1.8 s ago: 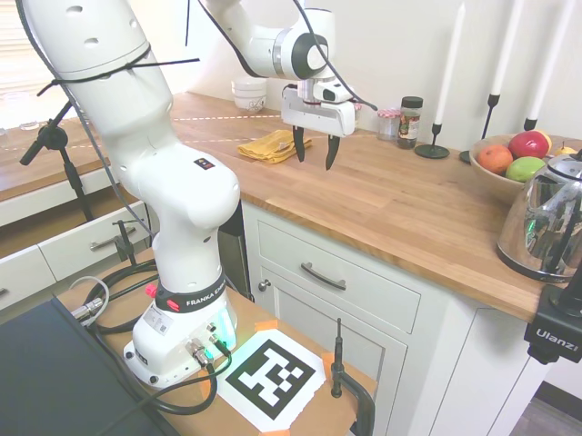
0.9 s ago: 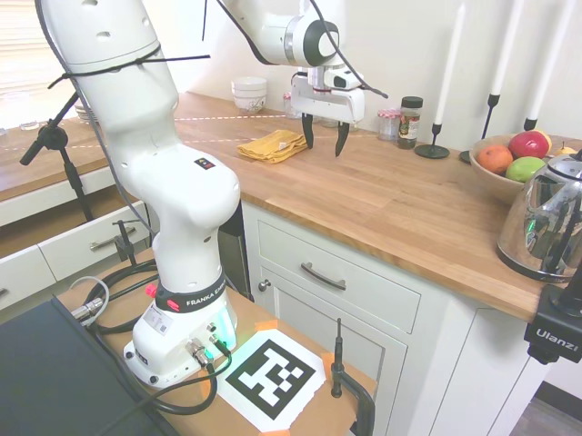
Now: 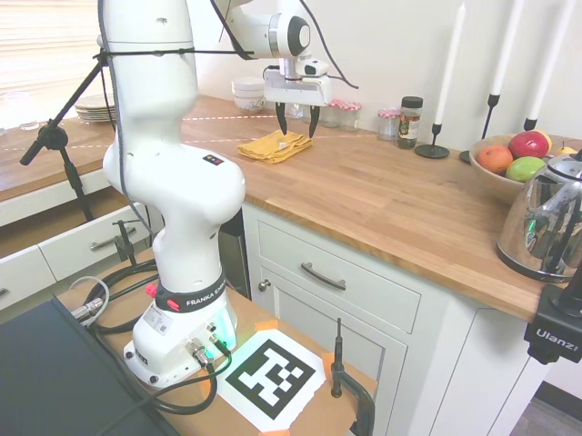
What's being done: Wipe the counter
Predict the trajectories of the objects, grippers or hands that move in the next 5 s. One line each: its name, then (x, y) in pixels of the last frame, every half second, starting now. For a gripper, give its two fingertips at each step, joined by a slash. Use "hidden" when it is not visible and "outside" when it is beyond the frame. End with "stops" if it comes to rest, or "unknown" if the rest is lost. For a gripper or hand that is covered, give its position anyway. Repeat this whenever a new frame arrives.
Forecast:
yellow folded cloth: (274, 146) (274, 146) (274, 146) (275, 146) (275, 146) (275, 146) (276, 146) (276, 146) (276, 146) (300, 148) (336, 157)
gripper: (311, 133)/(288, 130) (293, 126)/(271, 126) (295, 133)/(274, 133) (296, 135)/(276, 136) (296, 135)/(276, 136) (294, 136)/(275, 136) (290, 136)/(279, 136) (288, 136)/(286, 136) (287, 136)/(287, 136) (308, 137)/(308, 137) (351, 146)/(350, 146)

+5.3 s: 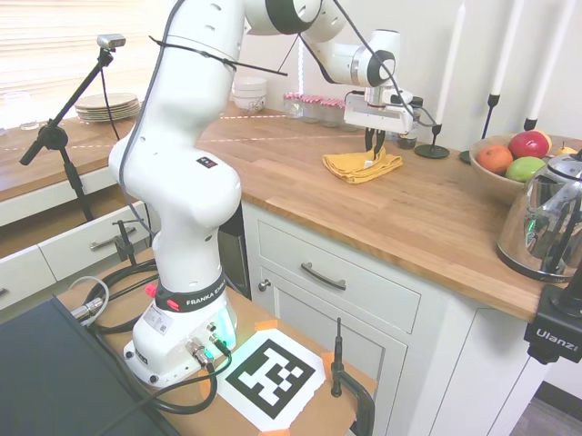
yellow folded cloth: (362, 165) (389, 178) (403, 185) (408, 188) (390, 181) (358, 170) (323, 158) (296, 149) (285, 145) stops
gripper: (374, 155)/(373, 154) (402, 167)/(401, 167) (420, 176)/(419, 176) (422, 178)/(421, 177) (408, 171)/(407, 171) (359, 156)/(358, 155) (330, 146)/(329, 146) (307, 138)/(307, 138) (295, 134)/(294, 134) (293, 133)/(292, 133) (296, 134)/(288, 134)

